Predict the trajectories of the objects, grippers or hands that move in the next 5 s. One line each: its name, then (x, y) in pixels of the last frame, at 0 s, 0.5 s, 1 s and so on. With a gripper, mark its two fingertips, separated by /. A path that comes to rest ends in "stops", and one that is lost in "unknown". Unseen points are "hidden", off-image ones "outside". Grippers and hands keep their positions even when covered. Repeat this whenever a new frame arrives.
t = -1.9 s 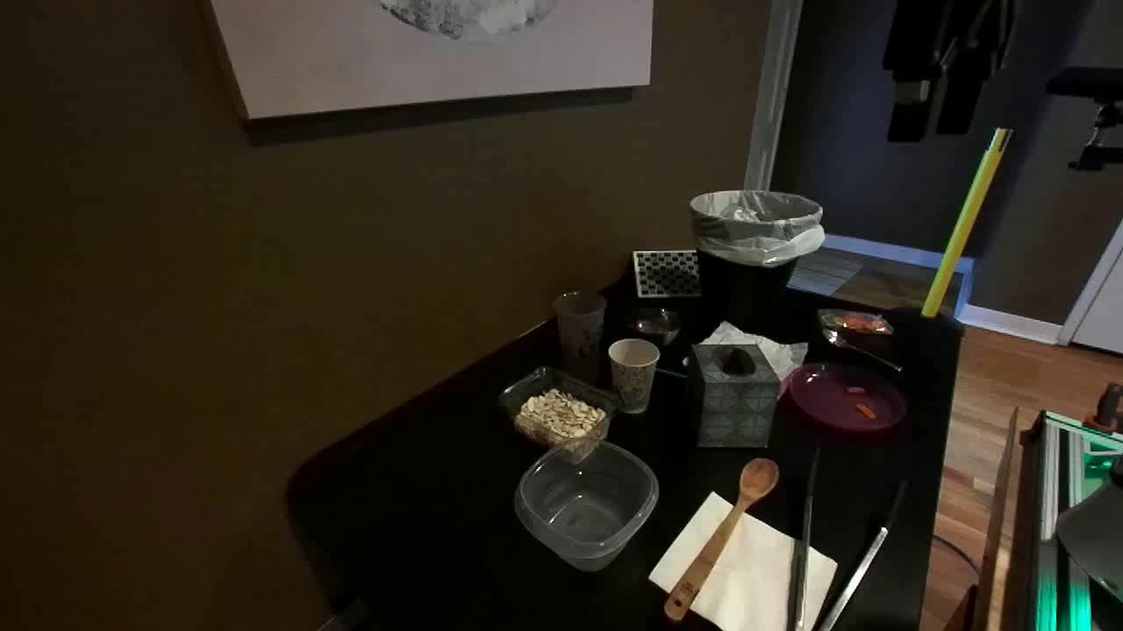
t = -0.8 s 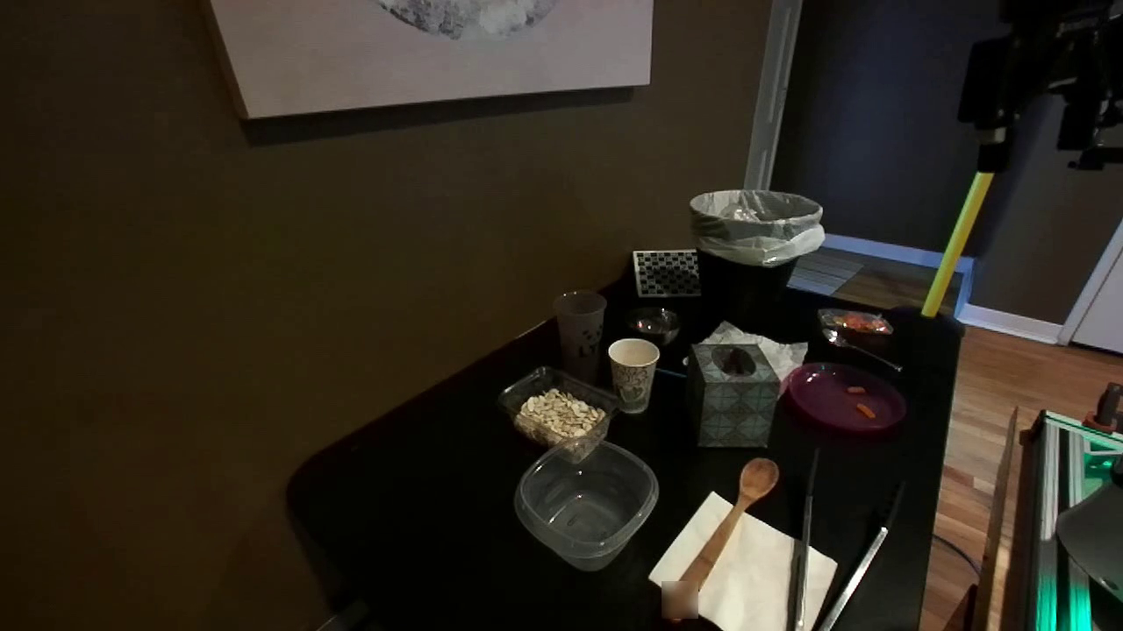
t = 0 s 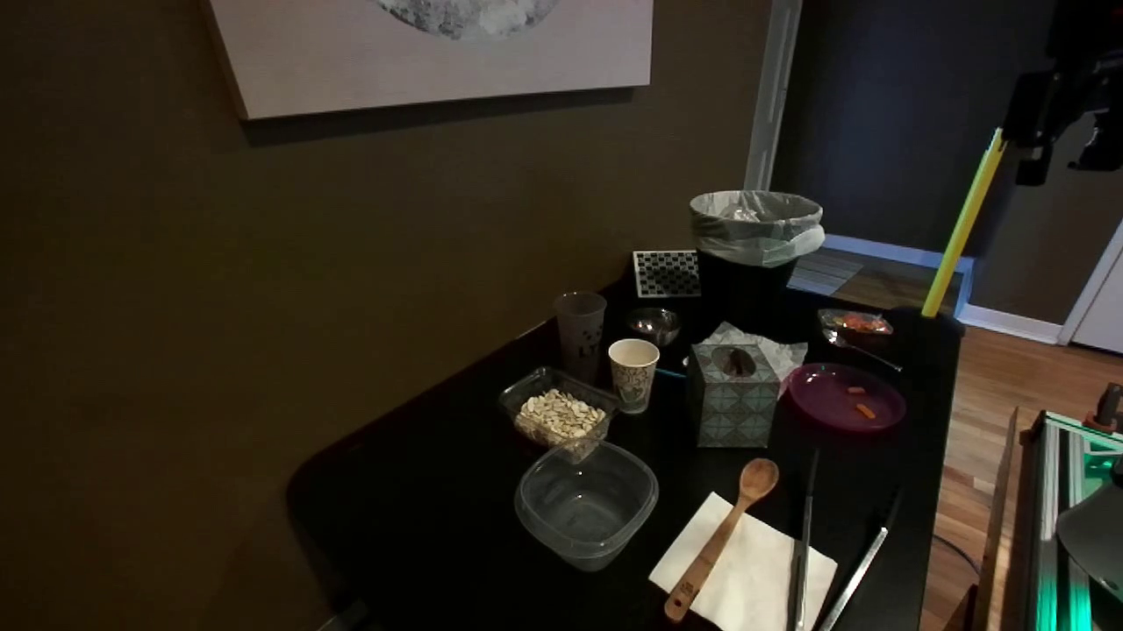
gripper: (1098, 171)/(1029, 187) (1099, 171)/(1030, 187) (1074, 185)/(1023, 206) (1038, 180)/(1002, 194) (1038, 180)/(1002, 194) (1052, 201)/(1012, 216) (1004, 246)/(969, 258) (974, 292)/(940, 302) (964, 302)/(930, 310) (924, 342)/(888, 347) (919, 365)/(881, 373)

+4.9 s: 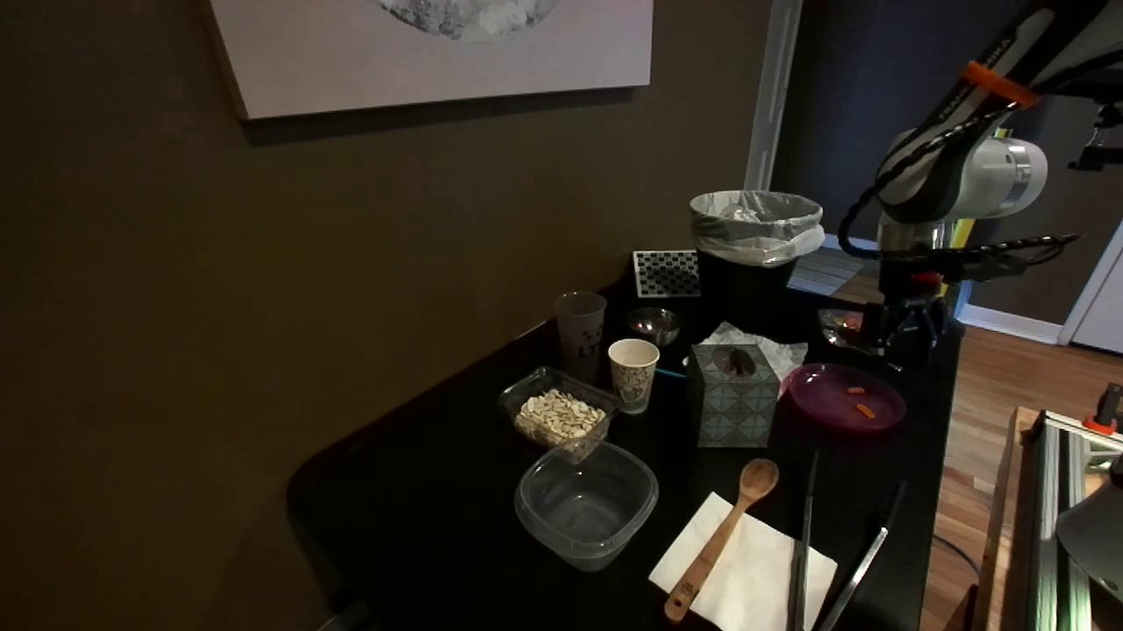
orange baby carrot: (865, 410) (865, 410) (865, 410) (865, 410) (865, 410) (865, 410) (865, 410) (863, 410) (860, 408) (857, 404) (841, 369)
gripper: (919, 364)/(881, 372) (911, 366)/(879, 378) (912, 385)/(882, 400) (909, 376)/(879, 394) (902, 381)/(871, 397) (896, 388)/(865, 401) (884, 394)/(854, 406) (870, 405)/(852, 413) (856, 404)/(852, 406) (852, 401)/(850, 402) (835, 364)/(833, 365)

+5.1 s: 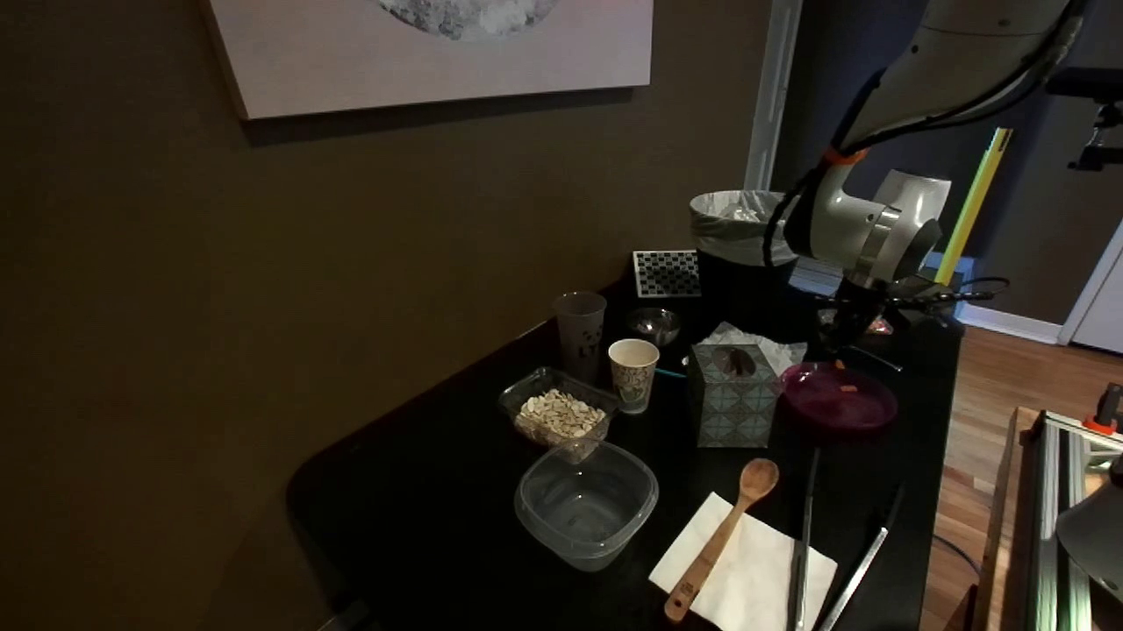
orange baby carrot: (839, 363) (803, 327) (770, 330) hidden hidden hidden hidden hidden hidden hidden hidden
gripper: (831, 358)/(829, 359) (797, 322)/(795, 323) (767, 325)/(765, 327) (758, 332)/(743, 343) (766, 338)/(745, 355) (770, 347)/(750, 367) (758, 334)/(737, 357) (748, 334)/(725, 356) (738, 332)/(715, 354) (735, 339)/(712, 360) (743, 347)/(719, 364)

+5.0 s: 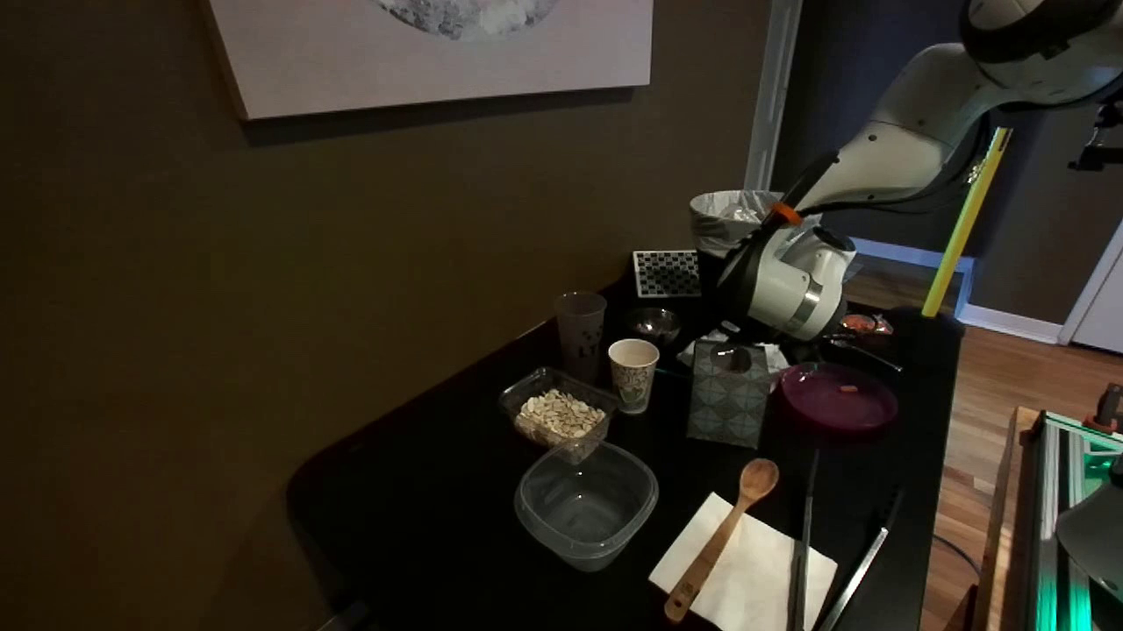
gripper: (743, 347)/(719, 364) (747, 344)/(720, 355) (757, 353)/(731, 363) (750, 348)/(732, 356) (741, 347)/(736, 349) (746, 342)/(730, 349) (737, 345)/(737, 345) (751, 350)/(738, 357) (801, 350)/(777, 367) (838, 353)/(827, 374) (861, 357)/(857, 380)

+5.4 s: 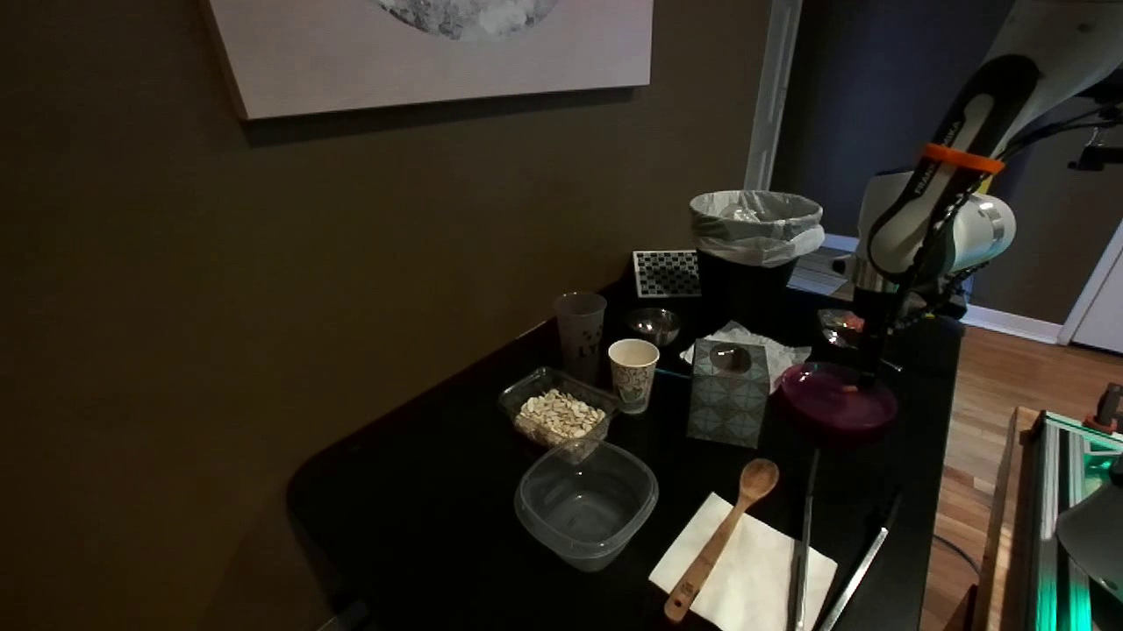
gripper: (868, 361)/(865, 385) (870, 357)/(871, 383) (855, 361)/(856, 389) (844, 372)/(845, 393) (837, 381)/(838, 394) (836, 383)/(836, 393) (835, 384)/(835, 390) (833, 383)/(833, 385) (832, 382)/(832, 382) (828, 375)/(828, 375) (837, 375)/(838, 390)

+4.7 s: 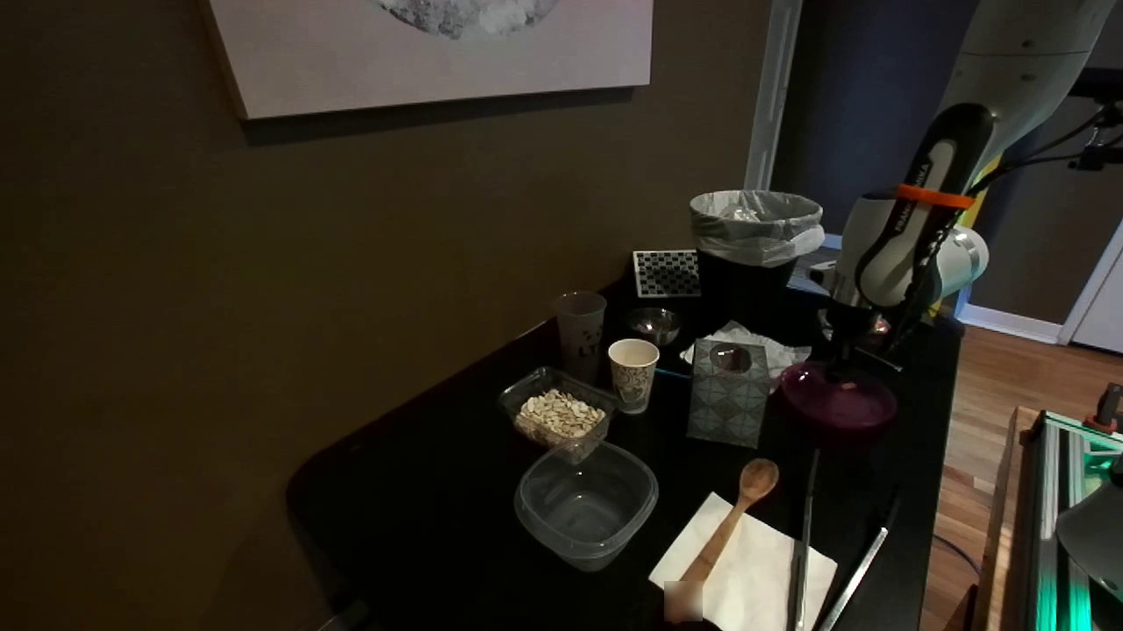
orange baby carrot: (846, 389) (846, 389) (846, 389) (846, 389) (846, 389) (846, 389) (846, 389) (846, 389) (832, 369) (818, 347) (807, 331)
gripper: (830, 375)/(831, 381) (841, 371)/(843, 393) (844, 379)/(845, 392) (845, 381)/(847, 392) (845, 378)/(847, 389) (845, 383)/(846, 386) (845, 379)/(846, 390) (845, 382)/(846, 389) (845, 383)/(845, 386) (829, 362)/(829, 364) (793, 331)/(793, 336)

